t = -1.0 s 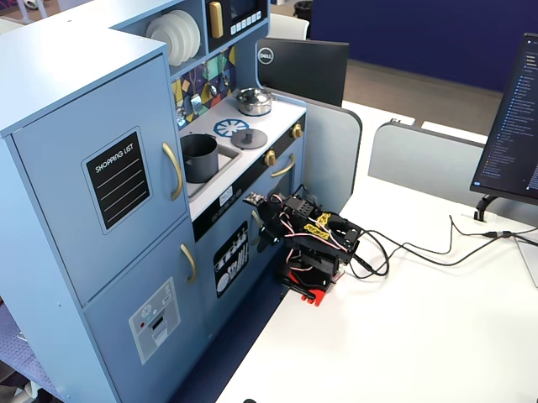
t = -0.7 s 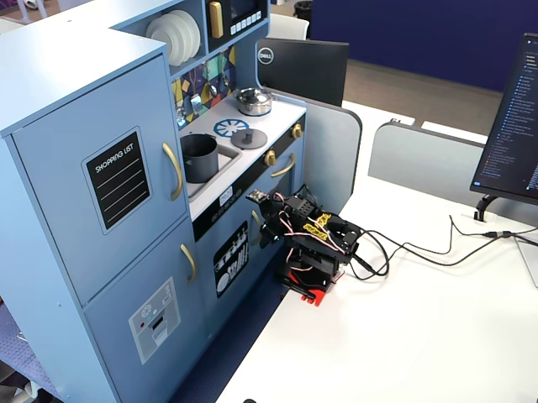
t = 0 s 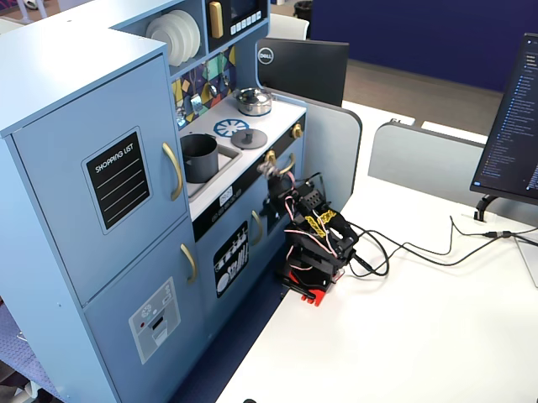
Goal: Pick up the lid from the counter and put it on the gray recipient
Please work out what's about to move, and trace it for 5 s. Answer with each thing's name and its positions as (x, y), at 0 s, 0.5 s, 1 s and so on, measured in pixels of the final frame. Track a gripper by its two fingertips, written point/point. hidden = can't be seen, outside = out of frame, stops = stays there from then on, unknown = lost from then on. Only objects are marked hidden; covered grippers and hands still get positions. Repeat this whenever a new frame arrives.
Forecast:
gray round lid: (249, 139) (249, 139) (249, 139) (249, 139) (249, 139) (249, 139) (250, 139) (250, 136) (245, 125) (225, 126) (206, 136)
black robot gripper: (260, 214)/(266, 216) (261, 162)/(274, 161) (249, 146)/(266, 147) (243, 143)/(261, 140) (239, 140)/(257, 136) (236, 137)/(255, 133) (240, 136)/(254, 133) (244, 132)/(252, 130) (239, 122)/(247, 120) (220, 123)/(225, 118) (199, 133)/(205, 128)

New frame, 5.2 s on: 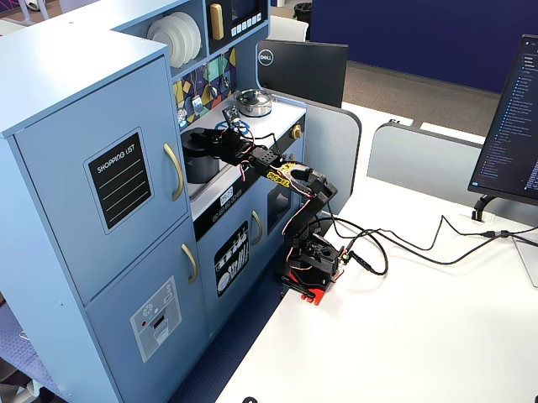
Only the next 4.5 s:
black robot gripper: (191, 137)/(198, 132) (190, 139)/(196, 134) (189, 141)/(195, 135) (187, 143)/(194, 137) (185, 146)/(195, 138) (183, 149)/(196, 139) (208, 181)/(218, 171) (234, 213)/(240, 204) (253, 237)/(257, 231) (261, 247)/(263, 245)

